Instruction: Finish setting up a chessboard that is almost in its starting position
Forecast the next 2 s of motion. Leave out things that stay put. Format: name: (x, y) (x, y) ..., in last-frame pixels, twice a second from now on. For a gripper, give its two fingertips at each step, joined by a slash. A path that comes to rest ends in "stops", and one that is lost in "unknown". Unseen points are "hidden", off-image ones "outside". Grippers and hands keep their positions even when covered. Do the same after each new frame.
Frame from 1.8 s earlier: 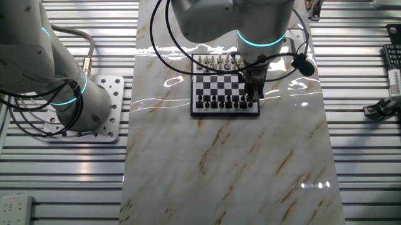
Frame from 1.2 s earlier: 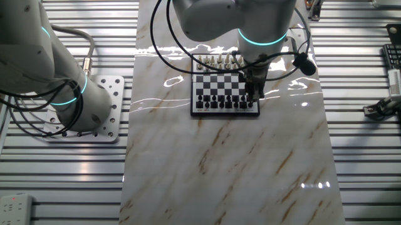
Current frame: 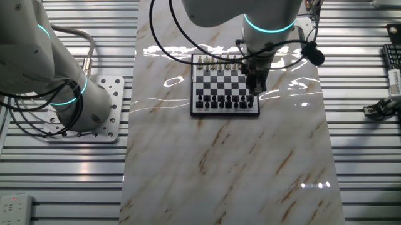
gripper: (251, 85)/(252, 91) (251, 84)/(252, 90) (255, 81)/(255, 87) (259, 76)/(260, 82) (260, 76)/(261, 82)

